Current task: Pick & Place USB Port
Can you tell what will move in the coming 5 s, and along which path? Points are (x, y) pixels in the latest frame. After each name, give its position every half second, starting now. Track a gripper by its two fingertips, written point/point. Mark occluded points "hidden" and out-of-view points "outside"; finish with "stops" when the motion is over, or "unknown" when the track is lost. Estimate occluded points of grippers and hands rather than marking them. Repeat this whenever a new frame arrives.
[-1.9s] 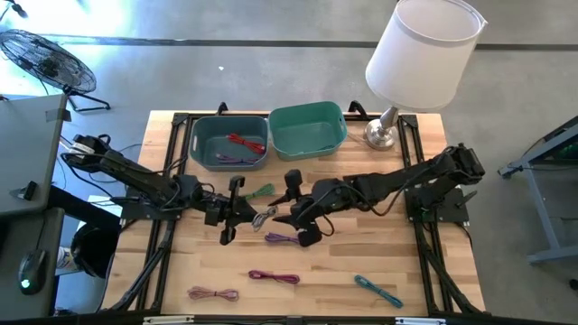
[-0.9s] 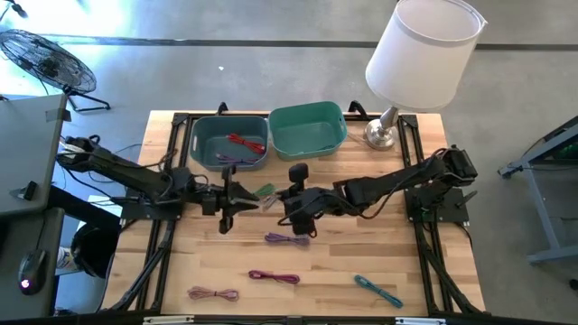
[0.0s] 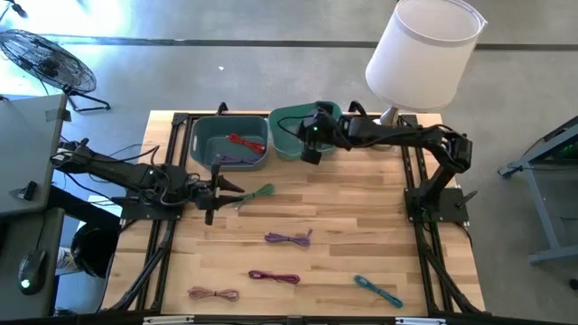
green USB cable: (256, 193) (256, 193) (256, 193) (256, 193) (256, 194) (255, 195) hidden hidden hidden (234, 162) (234, 162)
robot's left gripper: (244, 192)/(243, 199) (244, 183)/(243, 190) (246, 184)/(245, 193) (250, 187)/(248, 200) (244, 193)/(244, 205) (241, 206)/(241, 207) (239, 173)/(239, 173) (225, 145)/(225, 145) (227, 147)/(227, 154) (215, 185)/(214, 195) (209, 214)/(205, 225)
robot's right gripper: (302, 134)/(304, 126) (295, 158)/(296, 144) (294, 192)/(292, 177) (308, 220)/(305, 205) (314, 235)/(311, 220) (317, 239)/(314, 224) (321, 237)/(317, 223) (322, 237)/(319, 222) (323, 239)/(320, 225) (316, 249)/(312, 234) (331, 258)/(329, 243)

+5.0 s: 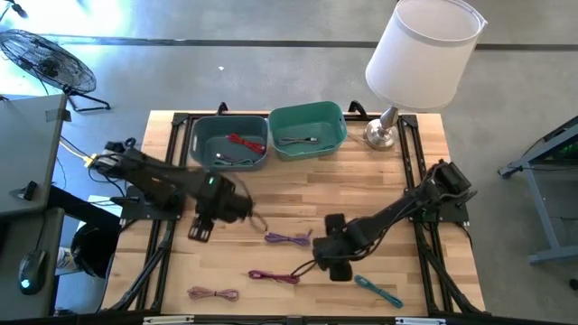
teal USB cable: (378, 291) (378, 291) hidden hidden hidden hidden (337, 168) (323, 144) (311, 137) stops
robot's left gripper: (209, 214)/(205, 225) (223, 224)/(218, 236) (241, 226)/(242, 238) (245, 236)/(245, 248) (247, 239)/(248, 252) (241, 232)/(243, 244) (229, 205)/(232, 216) (240, 189)/(241, 200) (244, 190)/(243, 203) (240, 206)/(237, 218) (238, 213)/(235, 226)
robot's right gripper: (331, 258)/(329, 243) (359, 287)/(361, 273) (368, 291)/(373, 276) (371, 290)/(375, 276) (361, 273)/(361, 271) (343, 229)/(343, 228) (324, 161)/(324, 160) (315, 134)/(316, 131) (298, 158)/(299, 147) (299, 228)/(295, 214) (300, 244)/(298, 232)

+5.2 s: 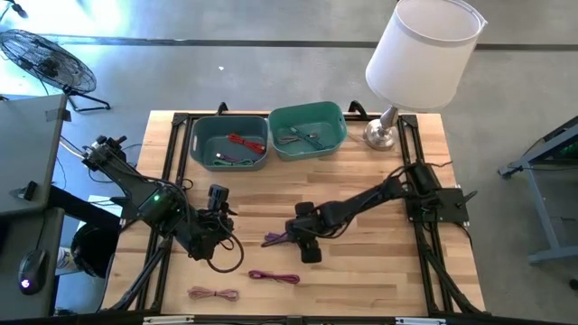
purple USB cable: (288, 238) (290, 234) (293, 244) (283, 250) (270, 241) (256, 214) (238, 175) (224, 145) (230, 149) (236, 153) (241, 156)
robot's left gripper: (238, 215)/(234, 228) (247, 224)/(243, 236) (266, 226)/(263, 236) (271, 228)/(268, 238) (273, 234)/(268, 243) (272, 239)/(271, 240) (257, 187)/(257, 188) (231, 143)/(231, 145) (230, 147)/(229, 157) (235, 198)/(230, 210) (212, 240)/(207, 254)
robot's right gripper: (300, 243)/(298, 231) (302, 240)/(302, 239) (310, 237)/(310, 237) (297, 243)/(297, 243) (284, 229)/(284, 229) (281, 226)/(281, 226) (288, 231)/(286, 222) (298, 218)/(297, 209) (297, 218)/(296, 208) (302, 248)/(299, 237) (296, 273)/(293, 263)

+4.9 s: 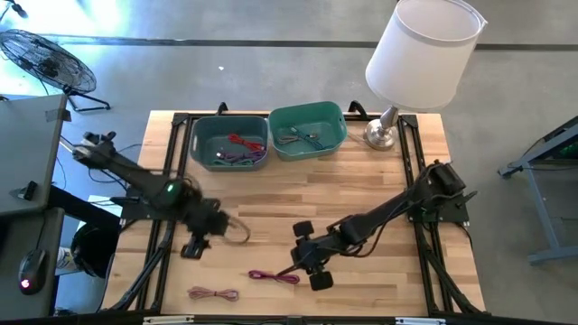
magenta USB cable: (274, 277) (274, 277) (274, 277) (277, 277) (278, 276) (274, 287) (277, 277) (282, 262) (283, 258) (282, 256) (285, 250)
robot's left gripper: (216, 235)/(211, 248) (232, 252)/(227, 267) (250, 266)/(245, 279) (257, 267)/(252, 280) (259, 272)/(253, 284) (257, 277)/(257, 278) (264, 269)/(264, 270) (264, 248)/(264, 248) stops
robot's right gripper: (297, 269)/(293, 259) (300, 285)/(297, 274) (305, 291)/(301, 280) (309, 294)/(305, 283) (309, 292)/(305, 281) (309, 291)/(305, 281) (311, 293)/(308, 283) (305, 281)/(304, 271) (288, 274)/(287, 263) (286, 267)/(285, 257) (284, 258)/(284, 257)

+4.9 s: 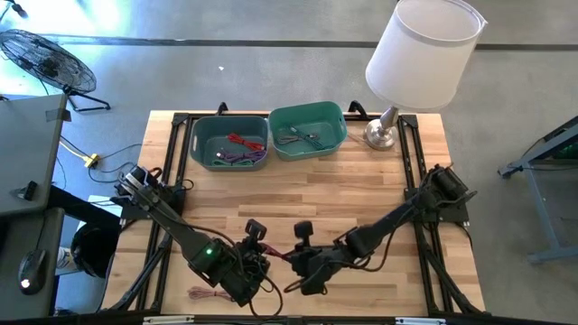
magenta USB cable: (283, 256) (294, 227) (305, 197) (311, 147) (311, 143) stops
robot's left gripper: (266, 246)/(266, 246) (272, 251)/(270, 255) (260, 219)/(257, 226) (263, 208)/(259, 214) (260, 201)/(256, 207) (223, 247)/(219, 255) (227, 279)/(224, 296) (218, 286)/(218, 302) (225, 276)/(225, 279) (243, 209)/(243, 210) (228, 143)/(228, 144)
robot's right gripper: (284, 261)/(284, 259) (288, 250)/(288, 250) (307, 198)/(307, 198) (310, 136)/(310, 136) (306, 142)/(307, 133) (302, 178)/(301, 164) (302, 206)/(299, 191) (303, 223)/(299, 208) (313, 246)/(307, 231) (327, 241)/(323, 226) (337, 230)/(335, 215)

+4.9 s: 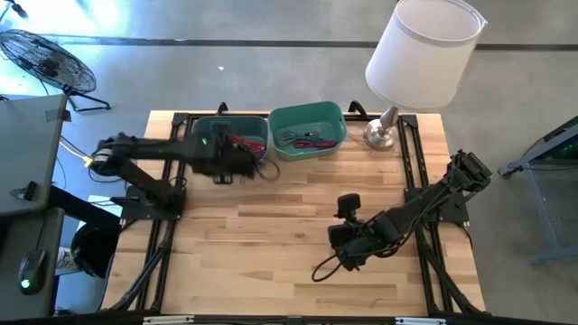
robot's left gripper: (229, 146)/(229, 147) (235, 148)/(235, 149) (234, 140)/(234, 152) (223, 138)/(222, 140) (210, 133)/(210, 133) (206, 153)/(206, 153) (220, 170)/(220, 170) (223, 178)/(223, 178) (224, 182)/(224, 182) stops
robot's right gripper: (337, 231)/(335, 216) (336, 228)/(335, 213) (336, 226)/(335, 212) (330, 180)/(330, 179) (371, 155)/(371, 155) (388, 179)/(388, 179) (378, 187)/(378, 187) (369, 190)/(369, 190) (366, 193)/(366, 193) stops

